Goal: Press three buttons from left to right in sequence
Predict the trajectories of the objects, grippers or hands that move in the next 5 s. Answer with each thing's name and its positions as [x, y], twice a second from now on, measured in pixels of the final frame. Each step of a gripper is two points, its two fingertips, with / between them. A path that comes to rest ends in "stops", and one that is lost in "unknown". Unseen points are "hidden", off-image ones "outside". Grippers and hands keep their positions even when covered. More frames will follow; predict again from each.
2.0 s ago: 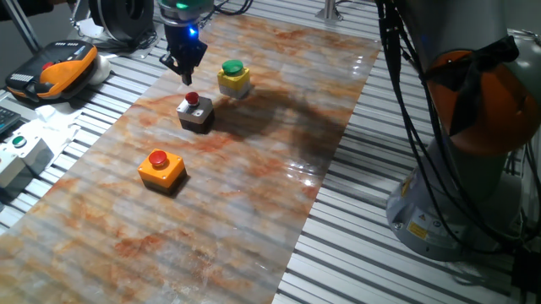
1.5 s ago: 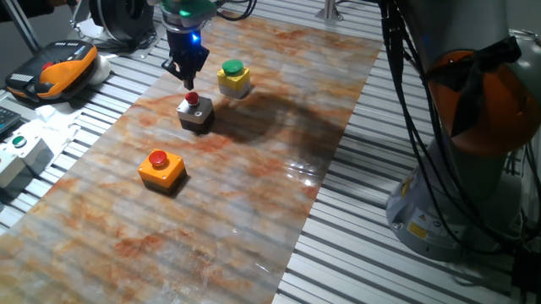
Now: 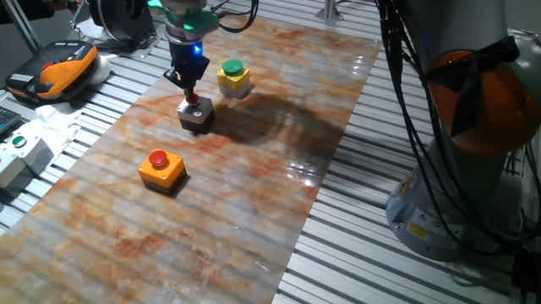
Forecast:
gripper: [189, 96]/[189, 96] [187, 90]/[187, 90] [177, 85]/[177, 85] [165, 95]/[165, 95] [161, 110]/[161, 110] [160, 117]/[160, 117] [161, 119]/[161, 119] [160, 120]/[160, 120] [154, 123]/[154, 123] stops

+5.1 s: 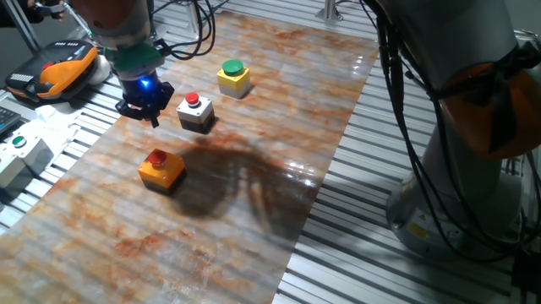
gripper: [154, 123]/[154, 123] [154, 124]/[154, 124] [154, 124]/[154, 124] [154, 125]/[154, 125] [156, 130]/[156, 130] [161, 139]/[161, 139] [161, 147]/[161, 147] [161, 153]/[161, 153] stops

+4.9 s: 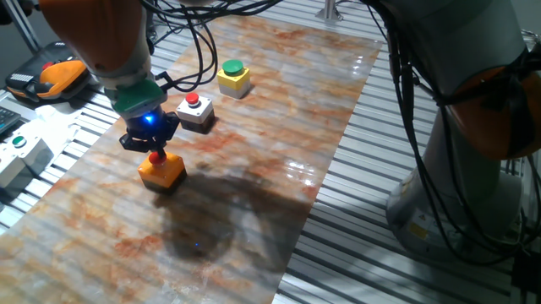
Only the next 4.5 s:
gripper: [160, 153]/[160, 153] [158, 153]/[158, 153] [157, 153]/[157, 153] [156, 155]/[156, 155] [155, 155]/[155, 155] [154, 144]/[154, 144] [160, 134]/[160, 134] [172, 127]/[172, 127] [174, 125]/[174, 125] [177, 122]/[177, 122]

